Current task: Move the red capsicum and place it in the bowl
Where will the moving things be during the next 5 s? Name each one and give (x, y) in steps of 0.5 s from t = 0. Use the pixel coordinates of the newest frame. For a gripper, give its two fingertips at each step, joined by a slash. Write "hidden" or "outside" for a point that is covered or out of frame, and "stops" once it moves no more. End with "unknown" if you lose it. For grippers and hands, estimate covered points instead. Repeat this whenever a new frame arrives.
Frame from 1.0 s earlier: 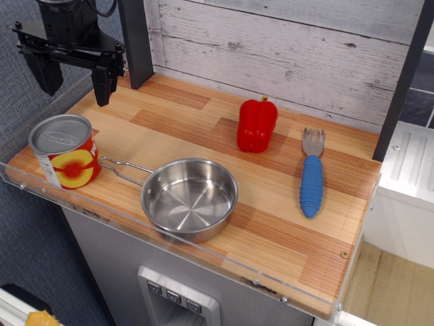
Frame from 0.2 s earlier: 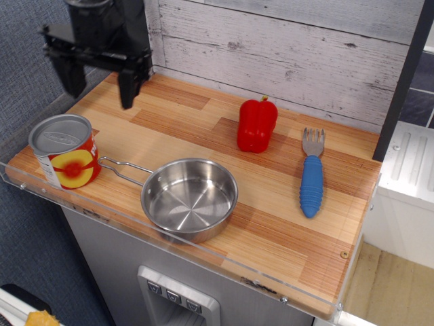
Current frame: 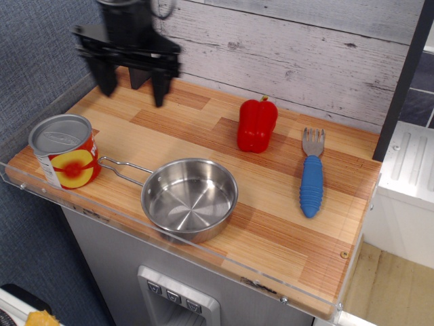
red capsicum: (257, 125) (257, 125) (257, 125) (257, 125) (257, 125) (250, 122) (240, 123) (212, 112) (193, 117) (192, 143) (189, 166)
black robot gripper: (108, 95)/(159, 106) (155, 104)/(204, 114) (202, 114)/(250, 123) (228, 125)/(275, 134) (232, 134)/(278, 144) (226, 137)/(267, 145) (216, 139)/(256, 147) (187, 130)/(230, 138) (167, 138)/(214, 144) (166, 166)/(216, 169) (163, 190)/(214, 192)

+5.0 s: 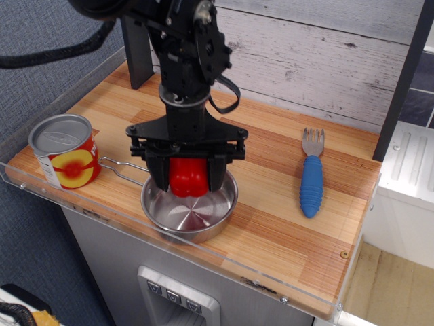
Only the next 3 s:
red capsicum: (189, 166) (182, 178) (188, 192) (188, 194) stops
black robot gripper: (163, 190)/(214, 192) (158, 203)/(209, 199) (166, 217)/(216, 211) (162, 205)/(217, 200) (157, 193)/(217, 189) (159, 155)/(214, 163) (168, 128)/(214, 149)

